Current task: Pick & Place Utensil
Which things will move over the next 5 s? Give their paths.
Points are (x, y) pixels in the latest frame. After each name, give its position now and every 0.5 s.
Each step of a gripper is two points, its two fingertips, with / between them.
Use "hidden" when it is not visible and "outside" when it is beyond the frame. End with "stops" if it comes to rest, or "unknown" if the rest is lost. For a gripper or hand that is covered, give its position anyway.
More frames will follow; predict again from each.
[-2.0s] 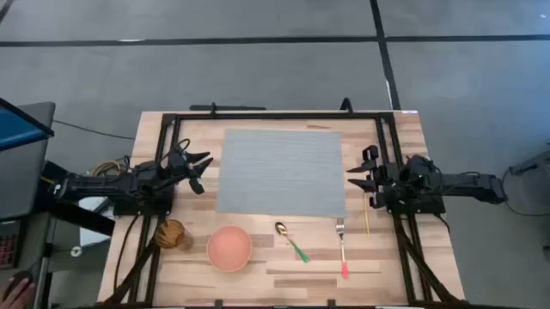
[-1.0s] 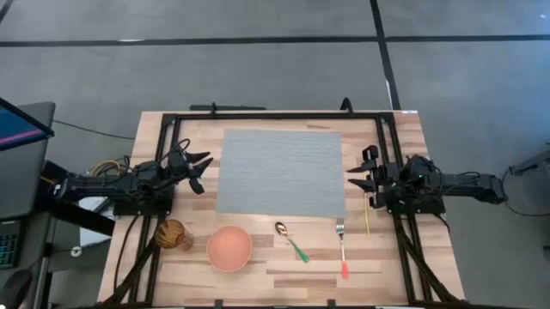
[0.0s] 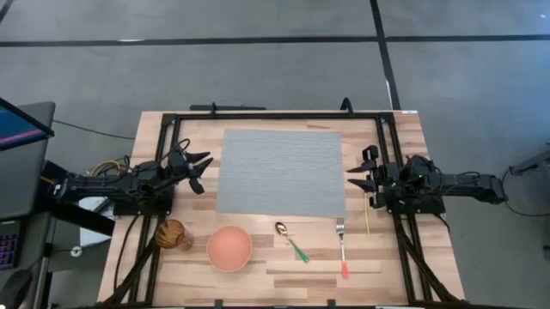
left gripper: (214, 158)/(211, 152) (214, 158)/(211, 152) (214, 158)/(211, 152) (214, 158)/(211, 152) (214, 158)/(211, 152) (214, 158)/(211, 152) (214, 158)/(211, 152) (223, 160)/(221, 155) (232, 162)/(231, 158) (234, 168)/(234, 164) (236, 175)/(236, 169)
right gripper: (347, 179)/(346, 172) (347, 179)/(346, 172) (347, 179)/(346, 172) (347, 179)/(346, 172) (347, 179)/(346, 172) (347, 179)/(346, 172) (347, 179)/(346, 172) (347, 179)/(346, 172) (347, 179)/(346, 172) (352, 168)/(352, 161) (346, 157)/(346, 150)

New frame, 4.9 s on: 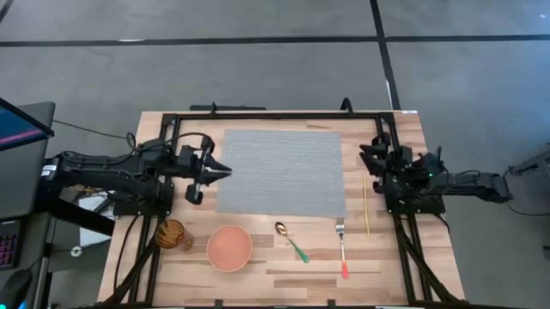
pink bowl: (229, 248) (229, 248) (229, 248) (229, 248) (229, 248) (231, 245) (255, 209) (272, 181) (273, 174) (284, 169) (284, 169)
left gripper: (232, 174)/(232, 170) (252, 177)/(253, 167) (233, 215)/(235, 205) (231, 224)/(234, 213) (231, 230)/(233, 221) (233, 227)/(234, 222) (257, 190)/(257, 186) (271, 163)/(270, 160) (272, 159)/(271, 155) (274, 155)/(272, 149) (270, 157)/(269, 150)
right gripper: (359, 153)/(359, 146) (291, 173)/(292, 166) (284, 172)/(285, 164) (283, 172)/(285, 164) (283, 173)/(284, 165) (283, 173)/(284, 165) (283, 171)/(284, 163) (297, 156)/(301, 148) (300, 154)/(304, 147) (300, 154)/(304, 148) (297, 160)/(301, 153)

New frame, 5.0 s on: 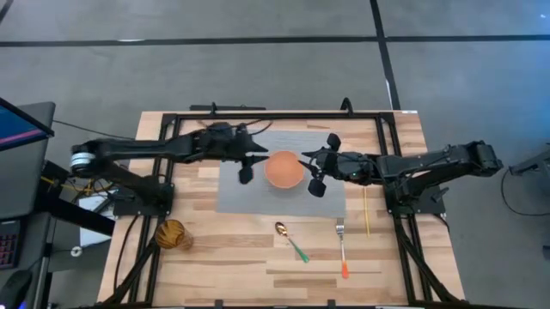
fork with red handle: (343, 248) (343, 248) (343, 248) (343, 248) hidden hidden hidden (310, 221) (300, 193) (297, 181) (294, 179)
left gripper: (270, 157)/(269, 150) (253, 167)/(253, 160) (240, 175)/(240, 168) stops
right gripper: (297, 160)/(301, 153) (320, 198)/(325, 191) (333, 237)/(339, 232) (333, 250)/(343, 247) (338, 253)/(347, 250) (330, 246)/(337, 243) (320, 237)/(325, 235) (310, 223)/(313, 222) (300, 195)/(304, 193) (297, 183)/(300, 181) (294, 179)/(300, 176)

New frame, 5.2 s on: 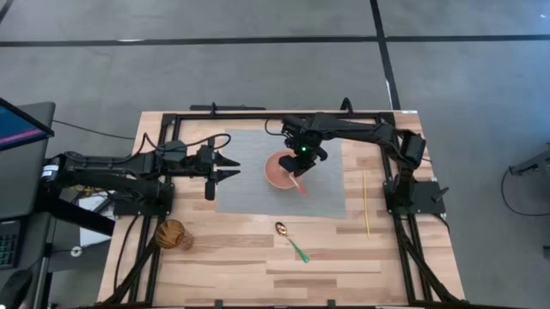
gold spoon with green handle: (292, 242) (292, 242) (292, 242) (292, 242) (292, 242) (292, 242) (292, 242) (293, 235) (298, 203) (302, 181) (294, 174)
right gripper: (293, 178)/(301, 173) (297, 175)/(305, 170) (311, 201)/(318, 196) (325, 227)/(330, 223) (309, 239)/(315, 234) (290, 245)/(297, 240) (292, 244)/(296, 241) (294, 237)/(297, 235) (300, 206)/(302, 203) (304, 183)/(306, 181) (295, 176)/(297, 173)

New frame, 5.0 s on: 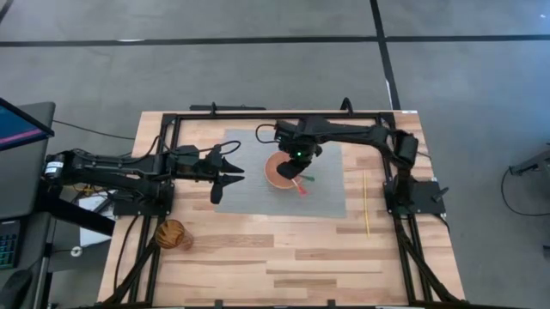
amber drinking glass: (174, 235) (174, 235) (174, 235) (174, 235) (174, 235) (174, 235) (174, 235) (174, 233) (193, 219) (224, 178) (226, 144)
left gripper: (245, 178)/(245, 172) (245, 178)/(245, 172) (246, 179)/(246, 172) (240, 191)/(241, 185) (228, 226)/(231, 219) (197, 250)/(202, 241) (178, 244)/(187, 235) (175, 240)/(182, 233) (193, 222)/(195, 219) (222, 178)/(222, 174) (233, 144)/(232, 140)
right gripper: (295, 176)/(297, 173) (291, 177)/(296, 170) (300, 181)/(303, 174) (297, 200)/(297, 192) (296, 202)/(296, 195) (294, 207)/(293, 201) (294, 206)/(293, 200) (294, 206)/(293, 200) (294, 206)/(293, 200) (293, 205)/(292, 198) (292, 200)/(291, 194)

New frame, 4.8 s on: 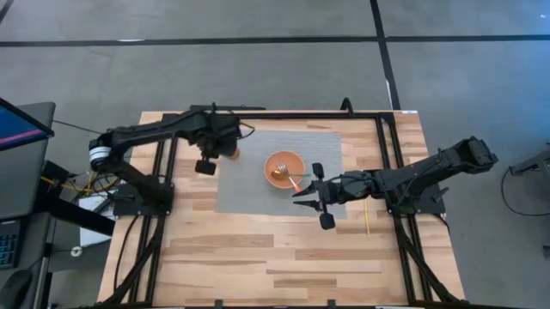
amber drinking glass: (226, 144) hidden hidden hidden hidden (238, 142) stops
left gripper: (231, 143)/(230, 139) (235, 144)/(234, 141) (239, 145)/(237, 142) (244, 145)/(241, 140) (246, 146)/(242, 137) (239, 151)/(236, 138) (233, 169)/(232, 157) (237, 181)/(237, 171) stops
right gripper: (292, 203)/(291, 196) (292, 197)/(291, 190) (292, 194)/(291, 187) (292, 194)/(291, 187) (292, 194)/(291, 187) (293, 190)/(293, 183) (305, 185)/(307, 176) (345, 194)/(345, 185) (359, 191)/(362, 183) (360, 175)/(370, 173) (360, 179)/(370, 178)

